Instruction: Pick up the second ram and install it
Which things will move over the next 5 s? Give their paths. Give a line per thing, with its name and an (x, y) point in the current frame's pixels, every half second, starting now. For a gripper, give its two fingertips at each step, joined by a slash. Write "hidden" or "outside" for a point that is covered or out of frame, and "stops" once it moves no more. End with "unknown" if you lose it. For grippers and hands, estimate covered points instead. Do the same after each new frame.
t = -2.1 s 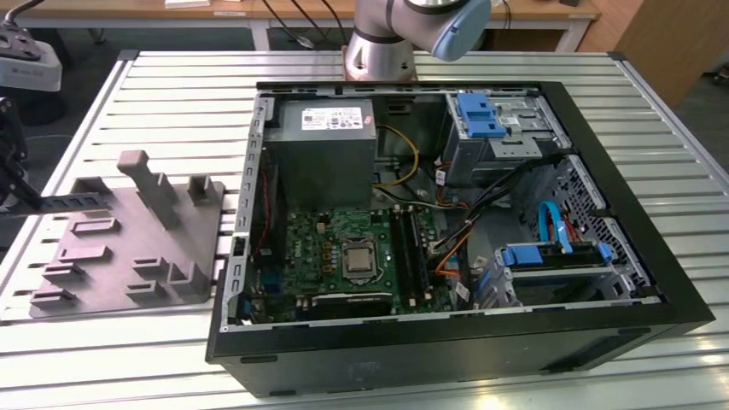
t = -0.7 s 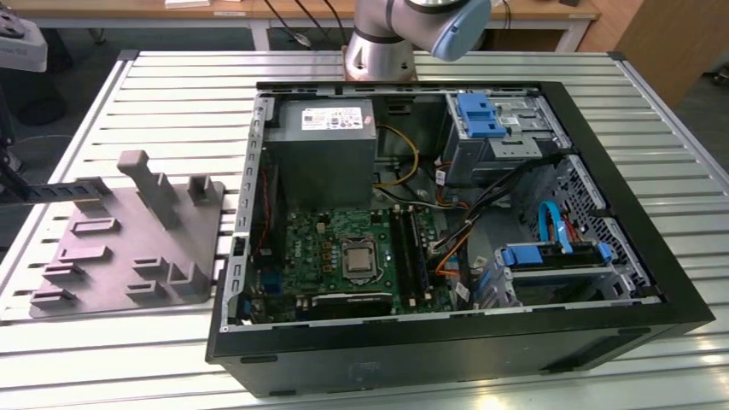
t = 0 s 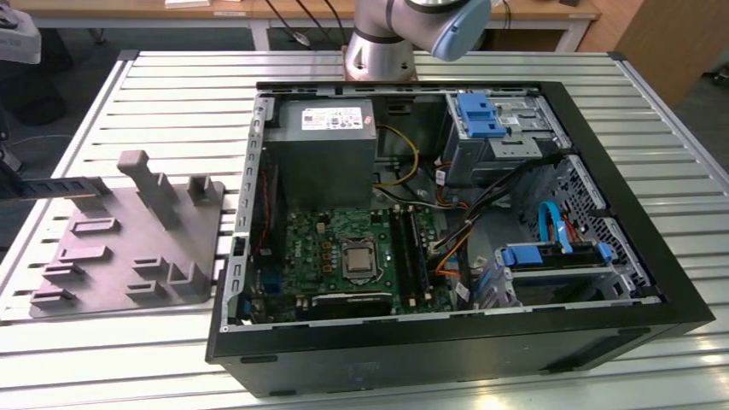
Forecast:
blue RAM stick: (24, 189) (20, 186) (15, 183) (11, 181) (8, 177) (5, 173) (2, 169) stops
gripper: (17, 204)/(15, 208) (14, 201)/(12, 205) (10, 199)/(9, 202) (7, 196)/(5, 200) (5, 194)/(3, 197) (1, 191)/outside outside outside outside outside outside

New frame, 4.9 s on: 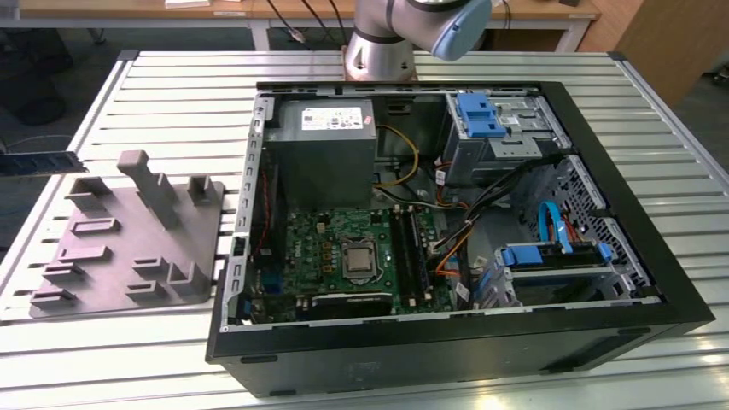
blue RAM stick: (1, 165) (10, 165) (20, 165) (32, 165) (43, 164) (54, 164) (65, 164) (76, 163) (87, 163) (97, 163) (108, 163)
gripper: outside (10, 181)/(8, 184) (21, 180)/(19, 184) (32, 180)/(30, 183) (42, 179)/(41, 183) (54, 178)/(52, 182) (64, 178)/(63, 181) (74, 177)/(73, 181) (84, 177)/(83, 180) (94, 176)/(92, 180) (103, 175)/(102, 179)

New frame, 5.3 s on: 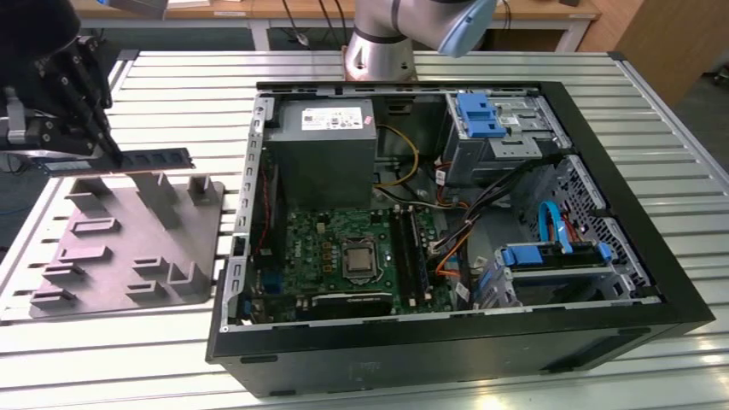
blue RAM stick: (114, 163) (124, 162) (135, 162) (146, 161) (156, 161) (167, 160) (177, 160) (188, 160) (198, 159) (210, 158) (224, 157)
gripper: (109, 175)/(108, 178) (120, 174)/(119, 178) (132, 173)/(131, 177) (143, 173)/(142, 176) (152, 172)/(151, 176) (162, 172)/(161, 175) (172, 171)/(171, 174) (182, 170)/(181, 174) (192, 170)/(192, 173) (204, 169)/(203, 172) (217, 168)/(217, 171)

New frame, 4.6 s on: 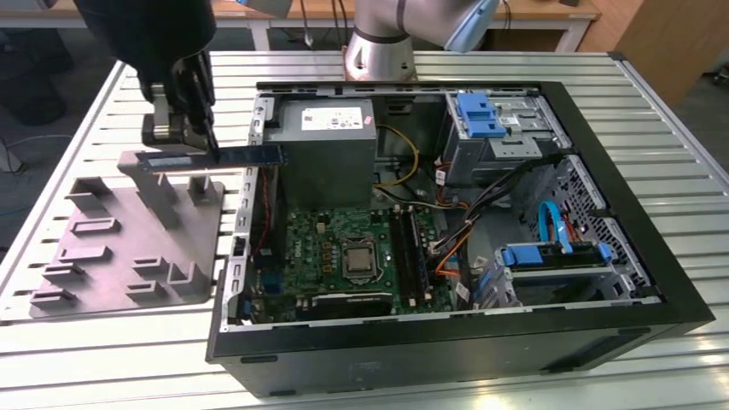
blue RAM stick: (212, 158) (228, 157) (242, 156) (256, 156) (270, 155) (283, 155) (295, 154) (307, 154) (318, 153) (330, 153) (341, 153)
gripper: (206, 169)/(205, 172) (221, 168)/(220, 171) (236, 167)/(236, 170) (251, 166)/(251, 169) (264, 165)/(263, 168) (276, 164)/(276, 168) (288, 164)/(288, 167) (301, 163)/(301, 166) (312, 162)/(312, 166) (323, 162)/(324, 165) (335, 161)/(335, 164)

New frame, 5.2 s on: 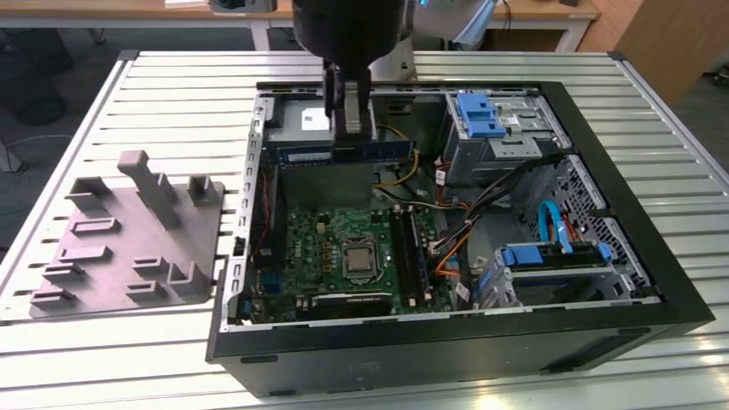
blue RAM stick: (345, 153) (357, 153) (368, 153) (379, 153) (384, 158) (389, 162) (394, 167) (394, 173) (394, 178) (394, 183) (393, 189)
gripper: (339, 161)/(340, 164) (350, 160)/(351, 164) (362, 160)/(362, 163) (372, 159)/(373, 163) (383, 160)/(384, 164) (387, 166)/(388, 169) (389, 171)/(390, 174) (390, 177)/(390, 180) (390, 182)/(390, 186) (390, 188)/(390, 191) (390, 193)/(390, 196)

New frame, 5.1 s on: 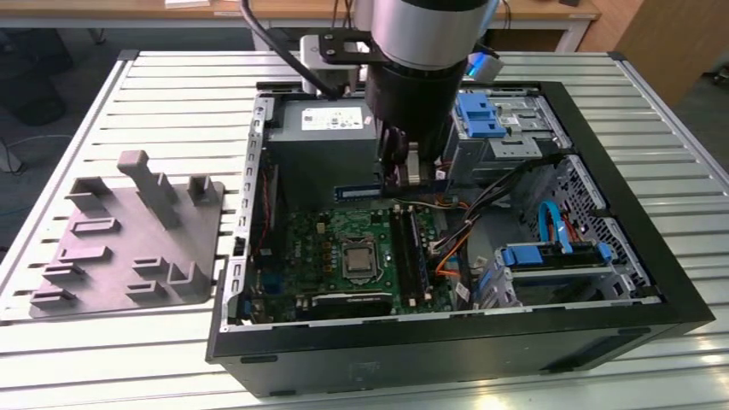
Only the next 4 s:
gripper: (389, 194)/(390, 197) (390, 203)/(390, 206) stops

